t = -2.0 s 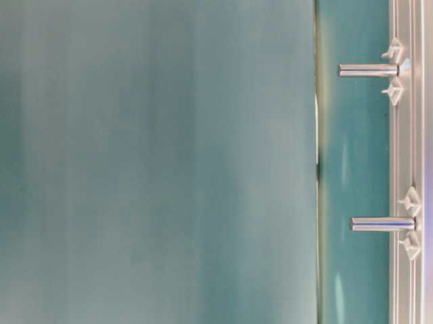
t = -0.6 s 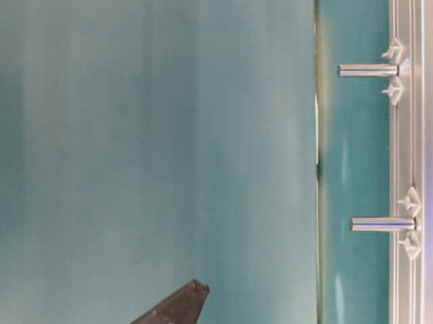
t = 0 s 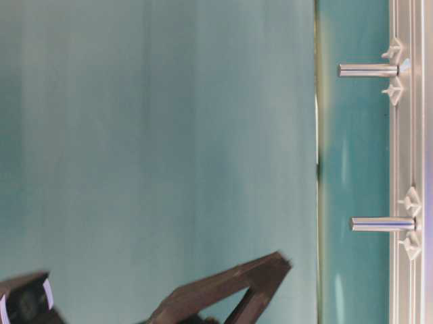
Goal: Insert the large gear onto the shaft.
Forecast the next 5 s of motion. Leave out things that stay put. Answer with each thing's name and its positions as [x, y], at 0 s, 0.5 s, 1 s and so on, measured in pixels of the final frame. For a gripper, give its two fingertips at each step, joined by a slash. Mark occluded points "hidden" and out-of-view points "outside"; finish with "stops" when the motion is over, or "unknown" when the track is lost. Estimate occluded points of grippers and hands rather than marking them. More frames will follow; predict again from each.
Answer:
robot's left gripper: [255, 262]/[255, 264] [343, 242]/[345, 244] [413, 241]/[417, 243] outside outside outside outside outside outside outside outside

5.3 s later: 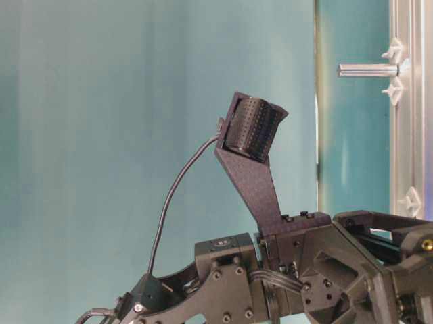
large blue gear: hidden hidden hidden hidden [424, 213] [341, 163] [307, 116] [321, 77] [339, 67] stops
robot's left gripper: outside outside outside outside [372, 190]/[421, 208] [279, 142]/[302, 152] [261, 105]/[283, 112] [281, 63]/[306, 63] [300, 60]/[327, 58] stops

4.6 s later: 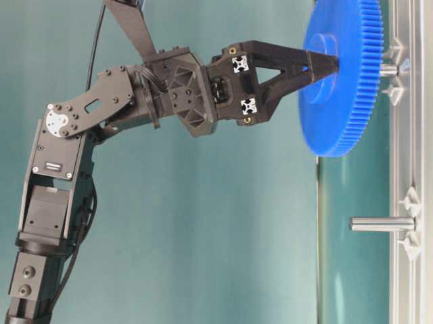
large blue gear: [341, 67] [341, 67] [341, 67] [341, 68] [342, 69] [353, 69] [372, 69] [387, 69] stops
robot's left gripper: [300, 62]/[326, 58] [300, 62]/[326, 58] [299, 62]/[325, 58] [298, 65]/[324, 56] [297, 67]/[323, 57] [283, 57]/[307, 46] [268, 54]/[290, 42] [269, 58]/[289, 45] [255, 51]/[273, 34] stops

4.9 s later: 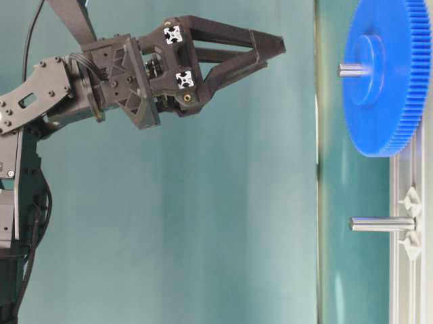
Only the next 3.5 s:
robot's left gripper: [255, 51]/[272, 33] [255, 52]/[273, 34] [255, 52]/[272, 34] [255, 52]/[272, 34] [257, 58]/[274, 41] [236, 60]/[247, 37] [221, 60]/[229, 35] [222, 61]/[230, 36]

